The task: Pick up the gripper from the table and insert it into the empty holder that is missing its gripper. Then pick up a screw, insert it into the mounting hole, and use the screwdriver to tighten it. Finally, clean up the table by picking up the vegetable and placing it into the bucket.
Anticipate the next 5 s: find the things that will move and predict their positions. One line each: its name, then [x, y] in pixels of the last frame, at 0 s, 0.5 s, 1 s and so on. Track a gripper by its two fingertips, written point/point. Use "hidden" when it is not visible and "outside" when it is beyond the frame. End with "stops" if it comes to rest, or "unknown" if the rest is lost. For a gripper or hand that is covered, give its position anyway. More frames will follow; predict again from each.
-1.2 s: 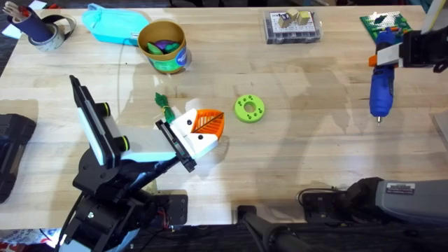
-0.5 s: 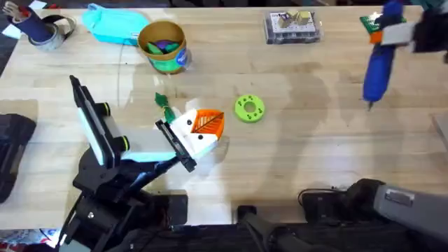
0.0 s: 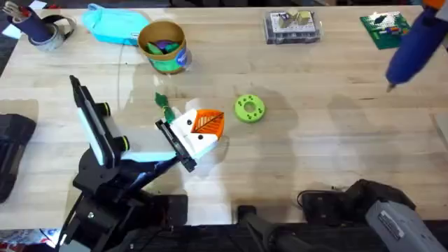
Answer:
blue electric screwdriver: [430, 15] [328, 12] [231, 37] [197, 31] [177, 45] [170, 52] [165, 56] [166, 56] [165, 54] [164, 52] [211, 46]
right gripper: [422, 1]/[430, 0] [319, 1]/[325, 0] [216, 31]/[221, 17] [176, 20]/[182, 3] [154, 46]/[162, 25] [147, 57]/[156, 35] [144, 65]/[152, 43] [144, 64]/[152, 43] [142, 61]/[150, 39] [140, 57]/[149, 36] [191, 47]/[199, 30]

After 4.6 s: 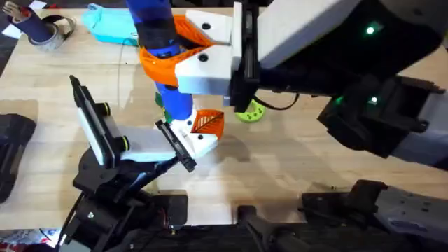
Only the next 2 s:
blue electric screwdriver: [164, 51] [223, 45] [282, 38] [298, 66] [290, 81]
right gripper: [139, 56]/[148, 35] [204, 45]/[212, 29] [268, 34]/[275, 24] [283, 63]/[291, 50] [266, 93]/[278, 68]

